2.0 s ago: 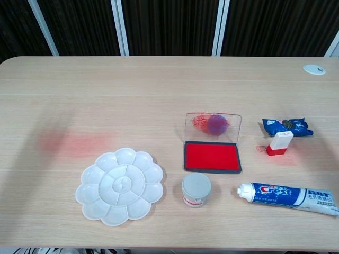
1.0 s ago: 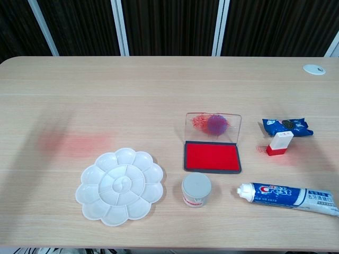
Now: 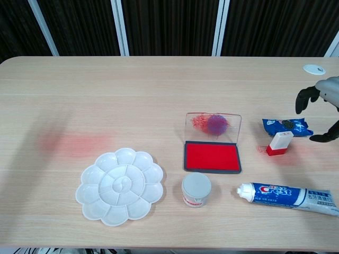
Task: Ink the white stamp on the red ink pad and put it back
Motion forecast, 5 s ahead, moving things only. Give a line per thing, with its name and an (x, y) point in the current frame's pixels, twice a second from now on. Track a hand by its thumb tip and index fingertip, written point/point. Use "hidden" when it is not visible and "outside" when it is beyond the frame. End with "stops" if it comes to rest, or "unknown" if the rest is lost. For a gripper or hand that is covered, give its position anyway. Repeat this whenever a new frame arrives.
white stamp with red base: (280, 143) (280, 143) (280, 143) (280, 143) (279, 143) (278, 142) (276, 140) (253, 138) (225, 141) (216, 148) (210, 151)
right robot hand: (310, 138)/(298, 112) (291, 146)/(282, 123) (281, 147)/(274, 129) (278, 146)/(273, 134) (277, 144)/(274, 135) (276, 143)/(273, 134) (275, 142)/(272, 132) (251, 140)/(248, 130) (222, 143)/(218, 133) (213, 151)/(209, 140) (207, 154)/(203, 143)

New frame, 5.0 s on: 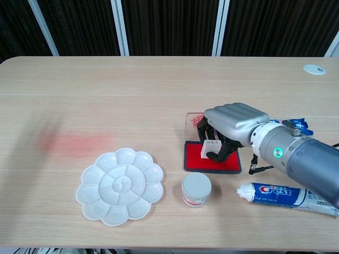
white stamp with red base: (210, 151) (208, 150) (208, 147) (209, 147) (210, 145) (233, 132) (270, 127) (276, 134) (272, 139) (273, 141) (274, 143)
right robot hand: (207, 154)/(203, 143) (204, 153)/(201, 142) (204, 149)/(200, 138) (205, 149)/(202, 138) (207, 147)/(204, 136) (230, 134)/(227, 123) (267, 128)/(264, 118) (273, 136)/(270, 126) (269, 140)/(267, 130) (270, 143)/(268, 133) (271, 145)/(268, 135)

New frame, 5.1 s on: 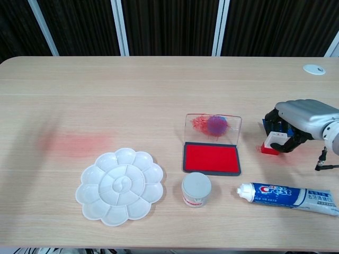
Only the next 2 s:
right robot hand: (271, 145)/(269, 135) (272, 147)/(270, 137) (273, 148)/(272, 137) (276, 151)/(268, 132) (278, 157)/(262, 124)

